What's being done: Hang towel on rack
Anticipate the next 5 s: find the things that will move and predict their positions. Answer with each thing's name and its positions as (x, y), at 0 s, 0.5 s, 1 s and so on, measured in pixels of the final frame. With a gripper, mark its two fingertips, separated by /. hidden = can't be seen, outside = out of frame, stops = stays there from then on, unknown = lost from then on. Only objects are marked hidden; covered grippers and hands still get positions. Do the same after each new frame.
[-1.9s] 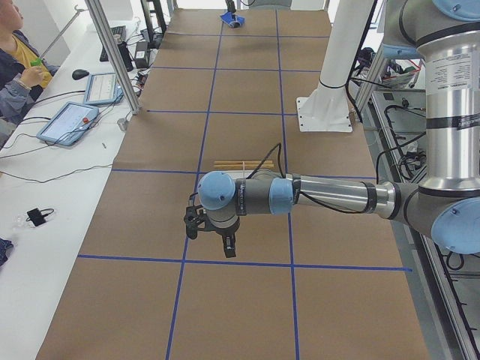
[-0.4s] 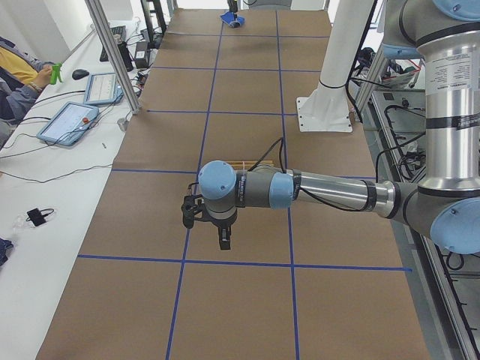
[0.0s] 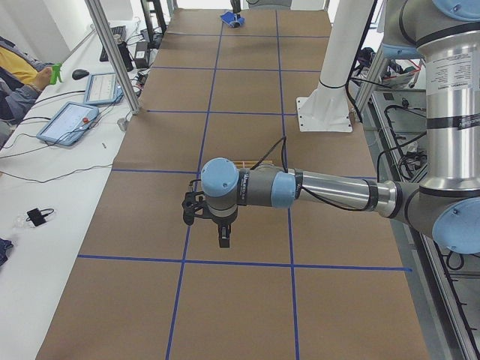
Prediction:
blue towel: (233, 20) (233, 20) (233, 20) (233, 20) (233, 20) (233, 20) (232, 20) (232, 21) (229, 28) (225, 37) (222, 47)
robot's left gripper: (225, 242)/(226, 215) (226, 243)/(226, 216) (226, 243)/(227, 216) (226, 243)/(226, 216) (225, 241)/(225, 215) (224, 240)/(224, 213) (223, 238)/(223, 212) (221, 234)/(220, 207) (211, 218)/(209, 191) (204, 176)/(197, 152) (203, 139)/(194, 118)
robot's right gripper: (240, 20)/(236, 16) (241, 22)/(238, 18) (239, 25)/(238, 18) (238, 27)/(237, 18) (238, 29)/(236, 21) (239, 28)/(238, 22) (238, 25)/(238, 25) (232, 18)/(232, 17) (224, 3)/(224, 3) (222, 10)/(222, 10) (220, 14)/(220, 14)

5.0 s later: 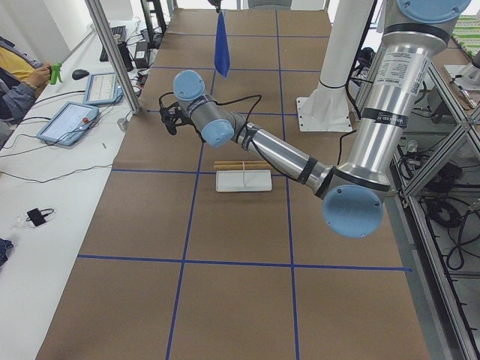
blue towel: (222, 48) (224, 49) (225, 51) (223, 51) (225, 51) (226, 51) (227, 51) (228, 50) (229, 53) (229, 57) (227, 80)
robot's left gripper: (203, 138)/(194, 118) (210, 110)/(196, 94) (224, 89)/(207, 79) (231, 83)/(214, 74) (232, 79)/(215, 70) (229, 77)/(212, 68) (230, 78)/(217, 71) (231, 78)/(217, 71) (225, 76)/(225, 75) (225, 75)/(224, 75) (224, 90)/(224, 89)

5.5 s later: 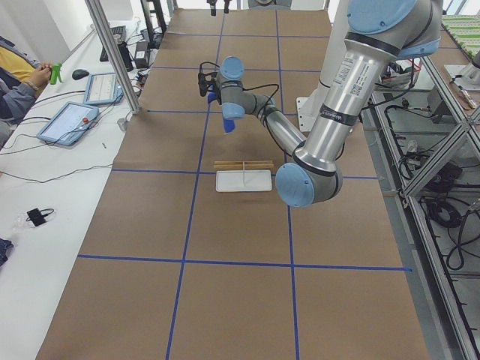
blue towel: (224, 105) (220, 109) (216, 113) (226, 128) (243, 149) (248, 157) (250, 159) stops
robot's left gripper: (217, 96)/(217, 96) (210, 98)/(210, 97) (202, 92)/(202, 91) (215, 112)/(215, 111) (231, 136)/(231, 135) (239, 154)/(239, 154) (242, 164)/(242, 164) (241, 166)/(241, 166) (241, 169)/(241, 168) (240, 169)/(240, 168) (240, 182)/(239, 164)

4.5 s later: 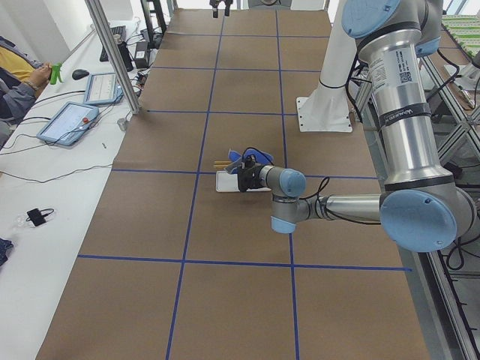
robot's left gripper: (240, 169)/(240, 168) (240, 181)/(239, 164) (236, 193)/(233, 171) (208, 208)/(206, 183) (193, 241)/(197, 216) (189, 258)/(198, 233) (201, 258)/(210, 233) (203, 246)/(210, 220) (206, 245)/(214, 220) (212, 251)/(220, 226) (211, 251)/(221, 226)
robot's right gripper: (216, 20)/(227, 18) (216, 20)/(227, 18) (217, 19)/(227, 17) (219, 16)/(226, 13) (223, 12)/(227, 6) (233, 9)/(233, 2) (237, 11)/(235, 3) (237, 14)/(236, 7) (238, 19)/(236, 12) (239, 16)/(237, 10) (242, 15)/(241, 10)

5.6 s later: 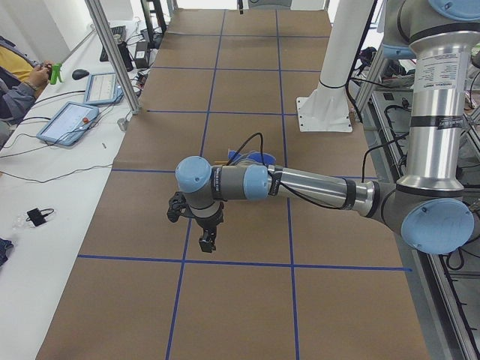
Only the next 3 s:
robot's left gripper: (213, 248)/(220, 223) (213, 249)/(220, 223) (213, 250)/(220, 224) (214, 254)/(221, 228) (220, 259)/(225, 233) (226, 263)/(231, 236) (228, 266)/(233, 239)

